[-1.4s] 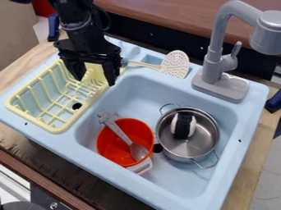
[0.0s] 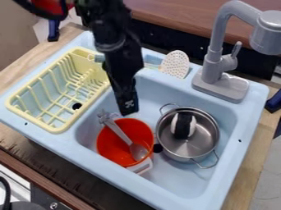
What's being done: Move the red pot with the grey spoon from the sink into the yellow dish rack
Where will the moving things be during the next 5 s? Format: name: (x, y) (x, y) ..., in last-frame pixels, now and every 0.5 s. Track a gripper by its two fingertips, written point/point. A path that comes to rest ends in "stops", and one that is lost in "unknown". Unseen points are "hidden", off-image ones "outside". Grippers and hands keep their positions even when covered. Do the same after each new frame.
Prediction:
red pot: (126, 145) (126, 145) (126, 145) (131, 145) (128, 131) (117, 104) (96, 86) (75, 80) (62, 76) (65, 85) (64, 94)
grey spoon: (124, 137) (124, 137) (124, 137) (125, 138) (120, 125) (106, 99) (84, 82) (63, 78) (51, 76) (54, 84) (54, 94)
black gripper: (120, 99)/(130, 114) (123, 109)/(132, 127) (132, 118)/(139, 138) (130, 129)/(133, 138) (120, 115)/(124, 123) (107, 89)/(112, 96) (80, 73)/(86, 80) (57, 71)/(63, 76) (42, 69)/(49, 75) (41, 80)/(49, 85) (39, 88)/(48, 93)

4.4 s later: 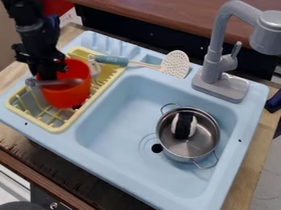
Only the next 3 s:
red pot: (64, 82) (65, 93) (59, 101) (61, 102) stops
grey spoon: (54, 82) (55, 92) (50, 102) (53, 107) (54, 110) stops
black gripper: (41, 79)/(49, 83) (40, 87)/(49, 91) (34, 96)/(44, 101) (34, 94)/(56, 98) (38, 88)/(66, 92) (47, 78)/(75, 87) (54, 76)/(82, 89)

